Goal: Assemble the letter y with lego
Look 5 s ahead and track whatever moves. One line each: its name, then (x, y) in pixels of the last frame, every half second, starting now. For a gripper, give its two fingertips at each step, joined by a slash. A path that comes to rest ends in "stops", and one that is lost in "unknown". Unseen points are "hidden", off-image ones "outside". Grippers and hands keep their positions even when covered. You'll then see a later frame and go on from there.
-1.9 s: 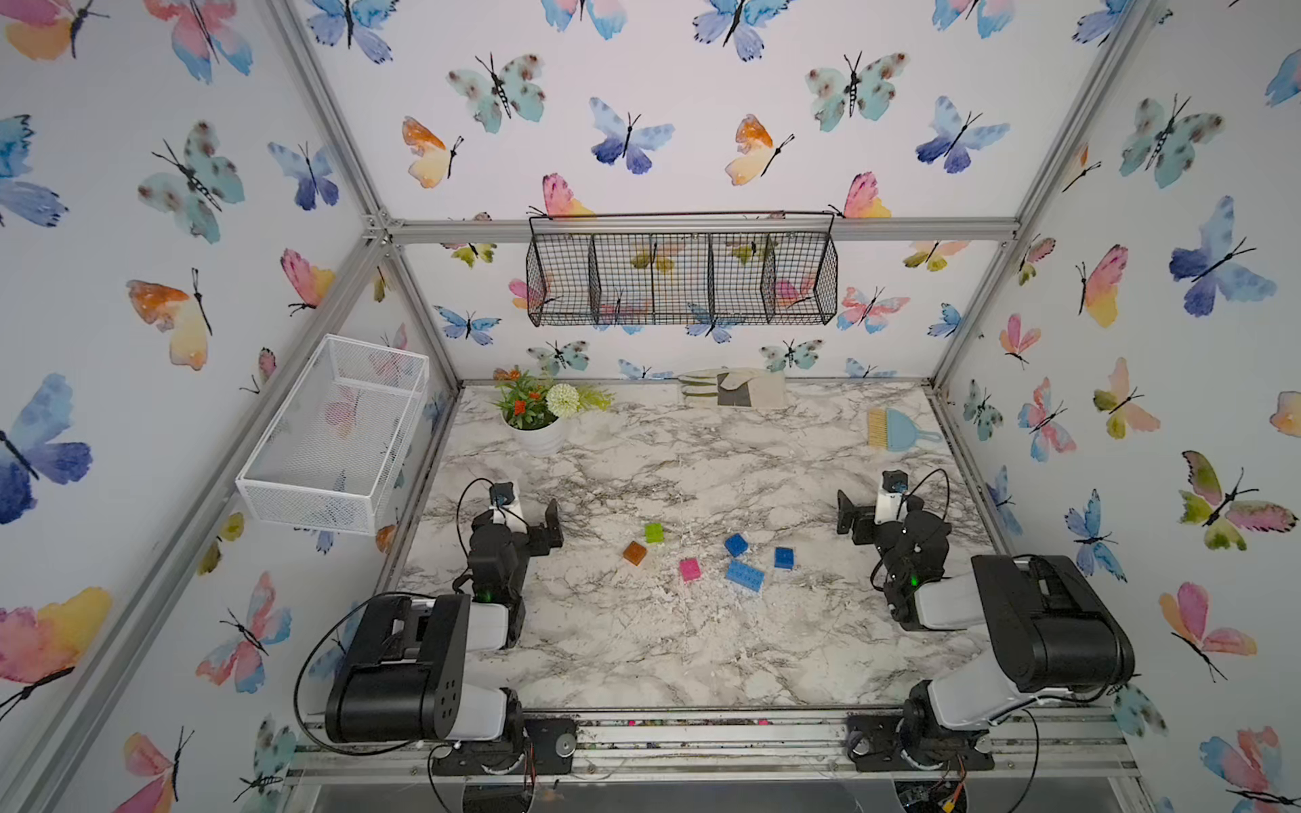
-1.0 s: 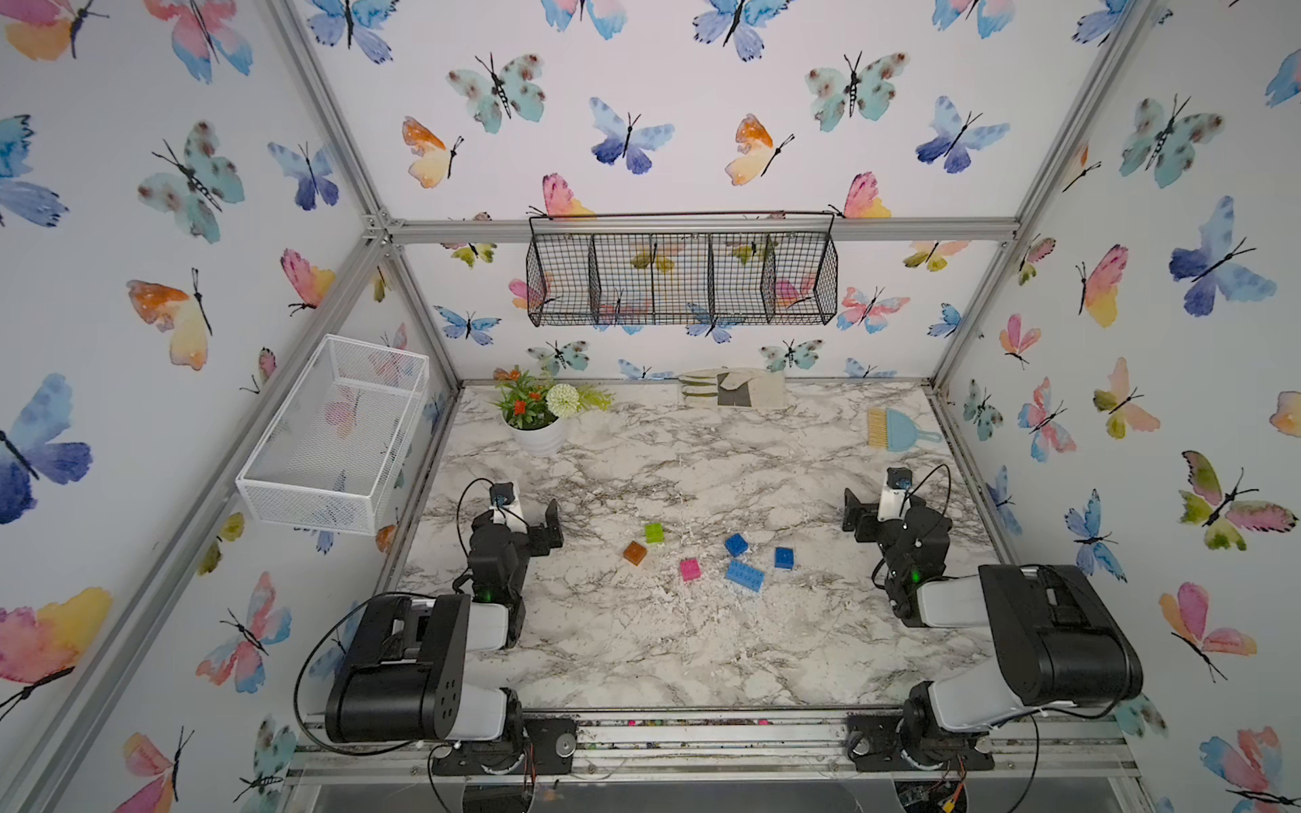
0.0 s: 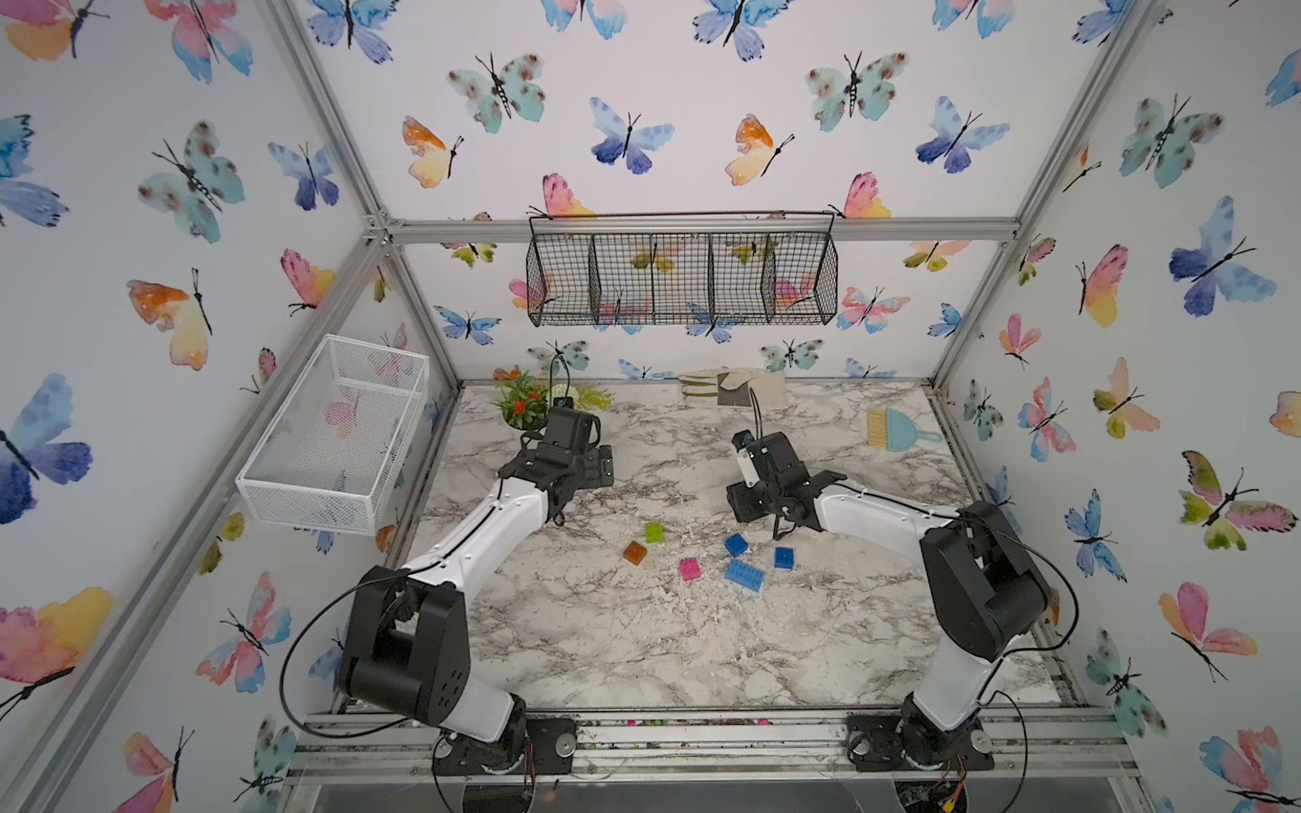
long light blue lego brick: (744, 575) (744, 575) (744, 575) (744, 575) (744, 575) (744, 575) (744, 575) (744, 575) (742, 573) (722, 545) (720, 541)
left gripper: (606, 447)/(606, 478) (597, 444)/(599, 475) (588, 440)/(593, 472) (581, 437)/(587, 469) stops
right gripper: (736, 512)/(758, 508) (734, 526)/(753, 518) (731, 540)/(748, 528) (730, 551)/(744, 537) (728, 552)/(741, 537) (726, 559)/(738, 543) (726, 569)/(738, 553) (728, 575)/(740, 559) (726, 573)/(738, 557) (703, 545)/(716, 528) (699, 541)/(718, 522)

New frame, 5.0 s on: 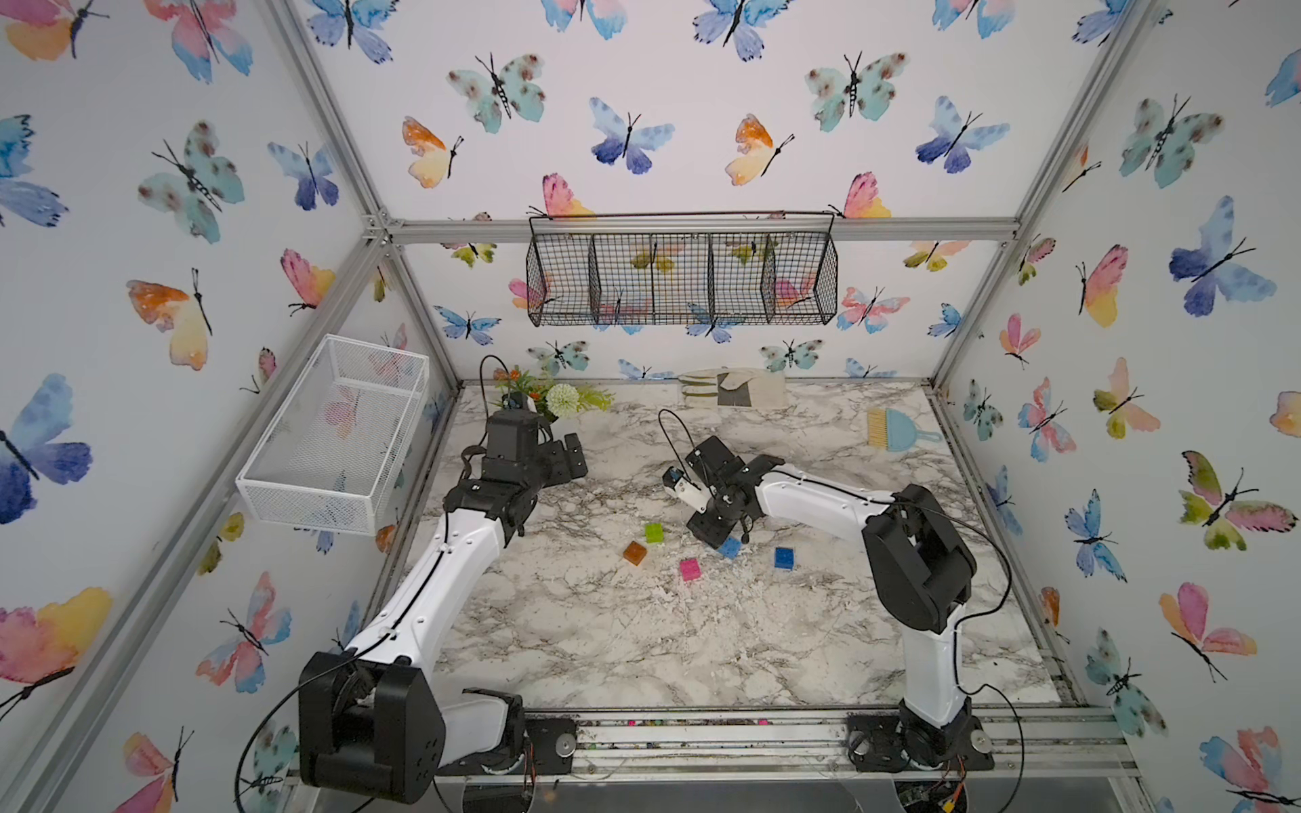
right gripper: (699, 541)/(718, 522) (744, 541)/(773, 533) (773, 551)/(804, 548) (777, 557)/(807, 555) (781, 567)/(809, 561) (783, 577)/(809, 567) (785, 581)/(807, 569) (786, 580)/(806, 569) (787, 579)/(805, 569) (776, 574)/(793, 562) (750, 559)/(764, 545)

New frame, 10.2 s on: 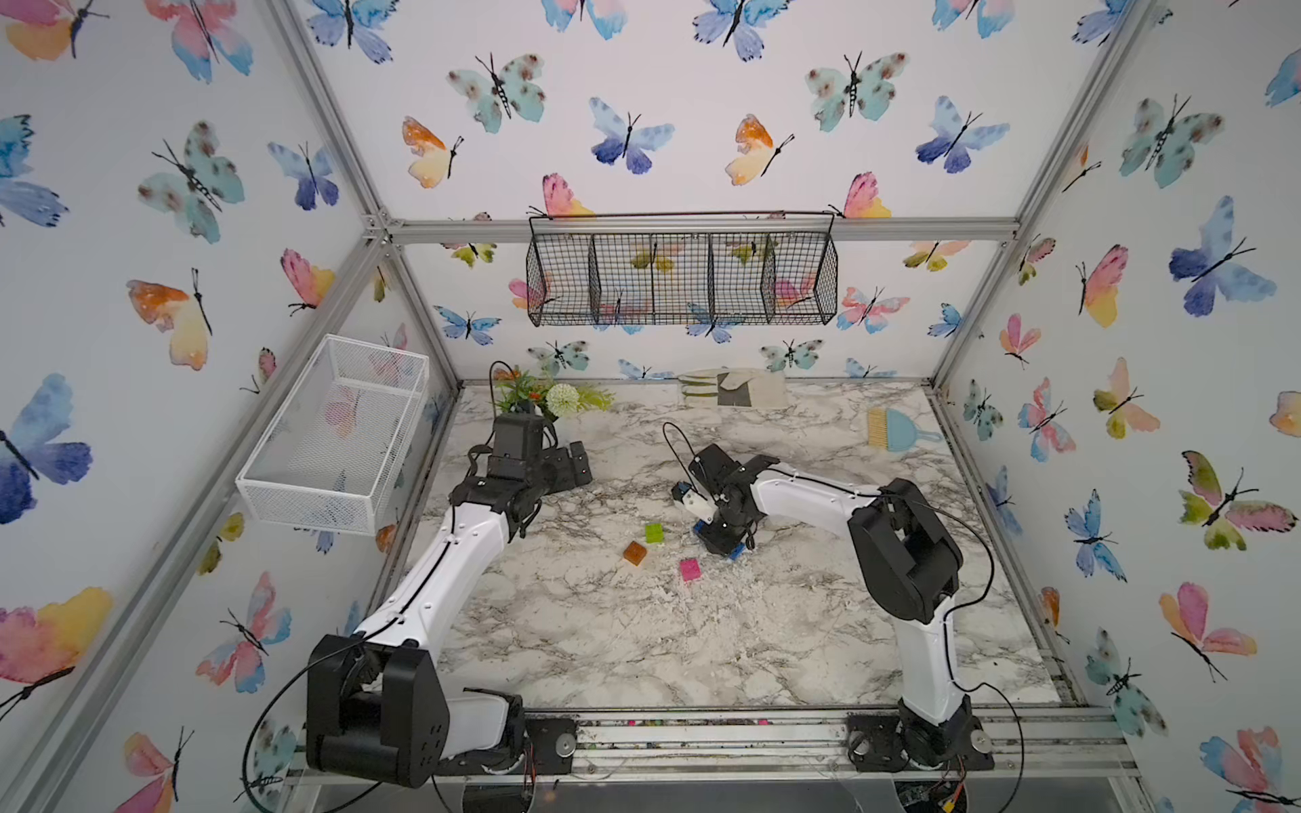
long light blue lego brick: (724, 545) (732, 528) (785, 498) (789, 502) (789, 502) (787, 502) (756, 515) (710, 543) (695, 553) stops
small blue lego brick: (705, 530) hidden hidden hidden hidden hidden (740, 495) (698, 532) (683, 547) stops
small blue lego brick: (736, 547) (742, 530) (793, 502) (795, 506) (795, 506) (795, 505) hidden hidden hidden hidden hidden
left gripper: (579, 443)/(585, 474) (592, 449)/(598, 482) (681, 567)/(705, 573) (679, 567)/(707, 571) (682, 567)/(706, 571) (688, 566)/(710, 570) (658, 542)/(682, 557) (603, 499)/(614, 530) stops
right gripper: (716, 553)/(730, 535) (722, 537)/(736, 520) (773, 500)/(789, 486) (774, 504)/(791, 490) (774, 504)/(791, 490) (773, 506)/(789, 491) (751, 525)/(765, 508) (714, 553)/(724, 535) (701, 564)/(712, 545) stops

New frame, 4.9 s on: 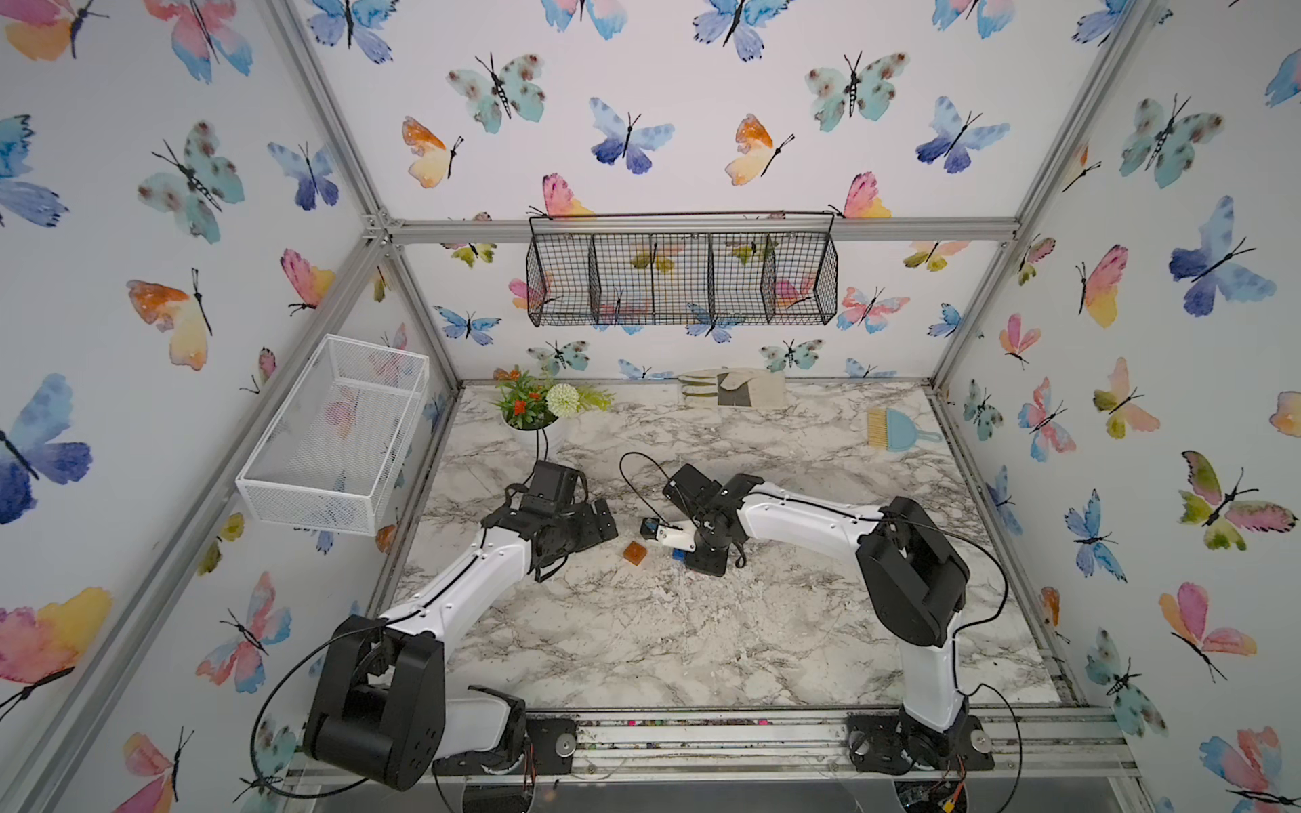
left gripper: (602, 500)/(614, 533) (603, 501)/(615, 534) (604, 501)/(616, 534) (604, 498)/(616, 530) (604, 496)/(616, 529) (604, 496)/(616, 528) (604, 496)/(616, 528) (606, 496)/(618, 528) (633, 538)/(658, 540) (640, 535)/(666, 537) (648, 537)/(669, 541)
right gripper: (699, 571)/(709, 553) (698, 571)/(708, 553) (697, 571)/(707, 553) (697, 571)/(707, 553) (697, 571)/(707, 553) (697, 569)/(707, 551) (697, 571)/(707, 552) (695, 567)/(707, 549) (741, 505)/(756, 490) stops

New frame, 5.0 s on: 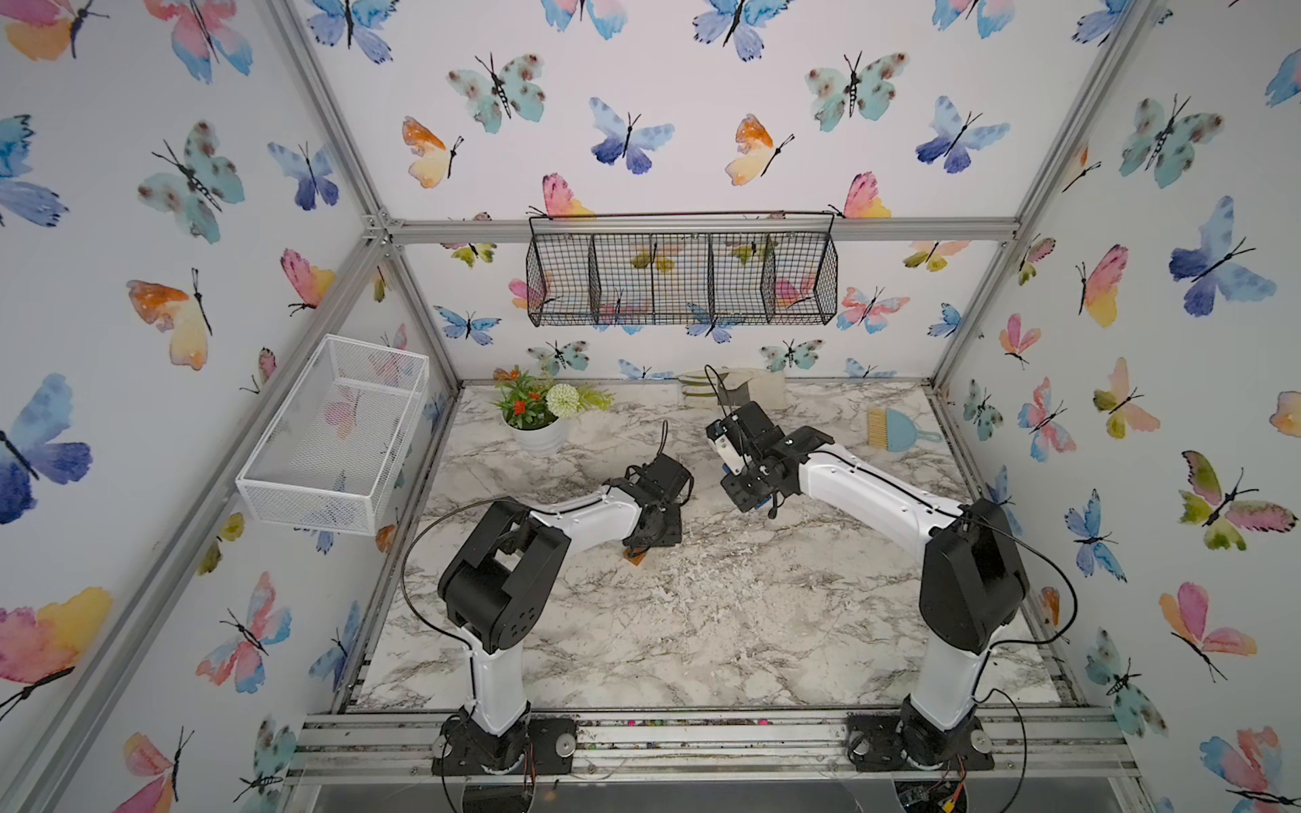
long light blue lego brick: hidden (770, 498) (770, 498) (716, 532) (689, 579) (685, 596) (682, 595) (678, 594) (677, 596) hidden hidden
small blue lego brick: hidden hidden hidden (693, 528) (677, 572) (673, 589) (670, 589) (666, 590) (665, 591) hidden hidden
left gripper: (648, 537)/(669, 541) (673, 600)/(695, 604) (665, 602)/(689, 606) (641, 525)/(654, 553) (594, 507)/(607, 539) stops
right gripper: (740, 506)/(754, 492) (754, 508)/(768, 494) (754, 510)/(768, 496) (719, 547)/(731, 530) (699, 594)/(707, 576) (693, 610)/(701, 591) (690, 607)/(698, 589) (687, 606)/(693, 588) (683, 610)/(689, 592) stops

